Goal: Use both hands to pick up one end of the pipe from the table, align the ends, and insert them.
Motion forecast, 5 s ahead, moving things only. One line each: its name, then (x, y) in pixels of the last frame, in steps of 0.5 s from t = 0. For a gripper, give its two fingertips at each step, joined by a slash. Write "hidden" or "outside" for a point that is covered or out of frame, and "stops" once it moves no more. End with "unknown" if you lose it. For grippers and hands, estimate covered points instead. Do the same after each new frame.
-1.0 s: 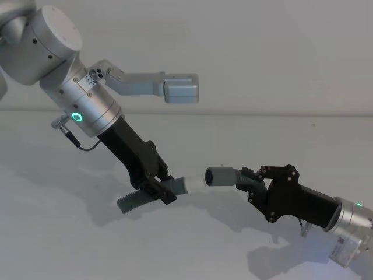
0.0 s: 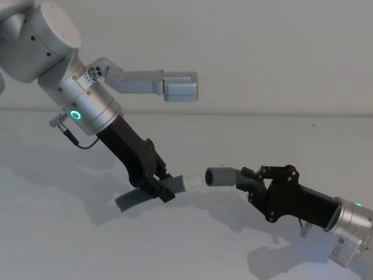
gray hose with white connector: (159, 190) (161, 183) (162, 178) (160, 178) (155, 179) (152, 180) (154, 182) (162, 185) (168, 190) (171, 193) (172, 195)
gray hose with open socket: (238, 181) (236, 176) (236, 164) (247, 154) (263, 156) (277, 168) (279, 188) (275, 200) (269, 202) (265, 202) (262, 199)
robot's left gripper: (171, 187)/(170, 198) (172, 179)/(172, 191) (175, 174)/(174, 186) (171, 174)/(171, 187) (167, 176)/(166, 188) (163, 177)/(162, 190) (165, 179)/(164, 191) (173, 181)/(171, 194) (180, 187)/(178, 200) (183, 190)/(181, 203) (184, 193)/(182, 206)
robot's right gripper: (239, 183)/(243, 174) (233, 183)/(236, 175) (235, 167)/(239, 158) (244, 149)/(249, 141) (260, 156)/(264, 148) (274, 168)/(277, 159) (277, 188)/(278, 178) (272, 201)/(273, 191) (266, 202)/(267, 192) (261, 203)/(262, 193) (258, 199)/(259, 189)

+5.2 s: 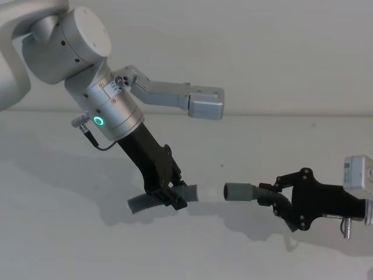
gray hose with open socket: (261, 198) (263, 198) (263, 198) (261, 198) (258, 197) (255, 196) stops
robot's right gripper: (258, 198)/(259, 188) (261, 198)/(262, 189) (260, 198)/(261, 189) (258, 198)/(259, 188) (255, 197)/(256, 187) (252, 197)/(253, 187) stops

